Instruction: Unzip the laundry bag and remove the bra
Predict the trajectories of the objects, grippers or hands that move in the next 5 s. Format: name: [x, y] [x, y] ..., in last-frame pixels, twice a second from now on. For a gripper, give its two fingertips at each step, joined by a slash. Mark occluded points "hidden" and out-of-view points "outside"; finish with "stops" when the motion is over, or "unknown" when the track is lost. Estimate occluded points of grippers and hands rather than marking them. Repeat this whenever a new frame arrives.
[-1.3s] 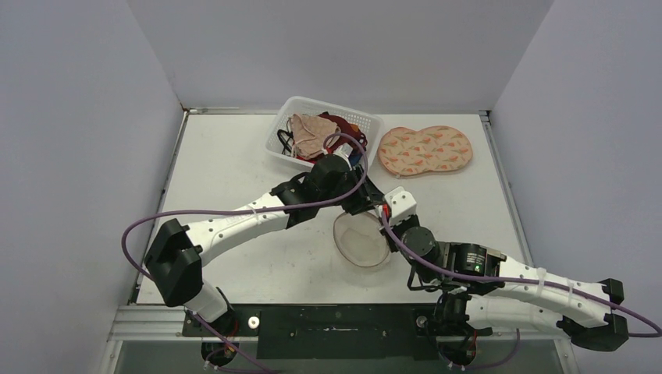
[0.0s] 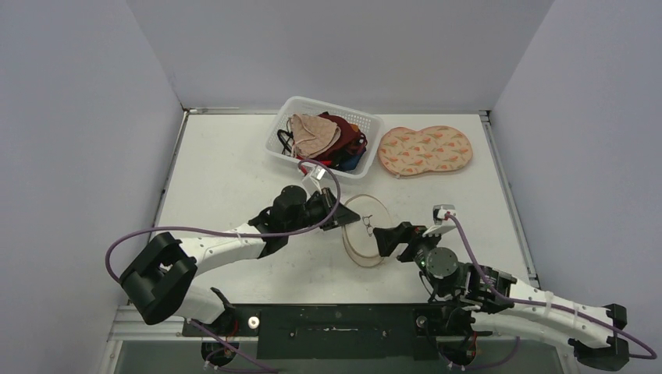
round white mesh laundry bag: [367, 230] [369, 228] [369, 233] [369, 235] [366, 235] [367, 236] [368, 237] [367, 239] [364, 242] [362, 246] [361, 249]
robot's left gripper: [358, 216]/[359, 216] [356, 214]/[358, 213] [356, 220]/[357, 220] [358, 221]/[359, 220] [357, 225]/[358, 224] [343, 225]/[355, 223] [321, 217]/[346, 221] [330, 223]/[351, 229] [342, 231]/[345, 232] [341, 243]/[342, 244] [338, 245]/[340, 245]
robot's right gripper: [374, 229]/[402, 229] [396, 197]/[419, 205] [384, 224]/[397, 229] [377, 239]/[388, 244] [378, 242]/[381, 243] [380, 241]/[382, 242] [382, 243]/[384, 243] [380, 245]/[382, 246] stops

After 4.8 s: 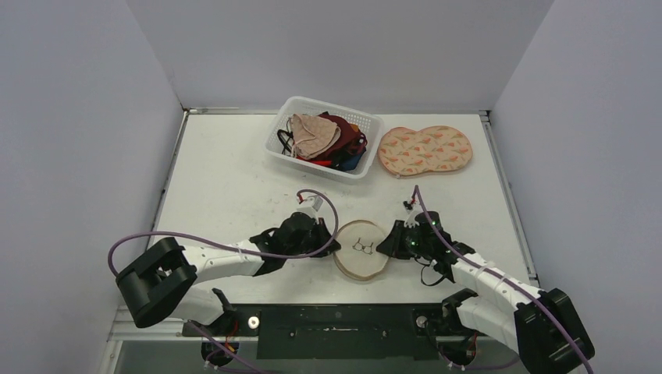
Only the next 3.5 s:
round white mesh laundry bag: [361, 249] [362, 247] [363, 245] [370, 237] [378, 229] [381, 202] [386, 203] [391, 204]
robot's left gripper: [338, 245]/[340, 245] [336, 243]/[338, 243] [339, 243]/[341, 243] [340, 246]/[342, 246] [327, 241]/[348, 240] [304, 244]/[329, 242] [290, 243]/[317, 241] [277, 231]/[306, 227]
robot's right gripper: [378, 248]/[381, 248] [376, 241]/[395, 242] [364, 235]/[372, 235] [367, 247]/[374, 247] [380, 232]/[388, 234] [383, 202]/[391, 206] [386, 190]/[411, 200] [376, 200]/[404, 196]

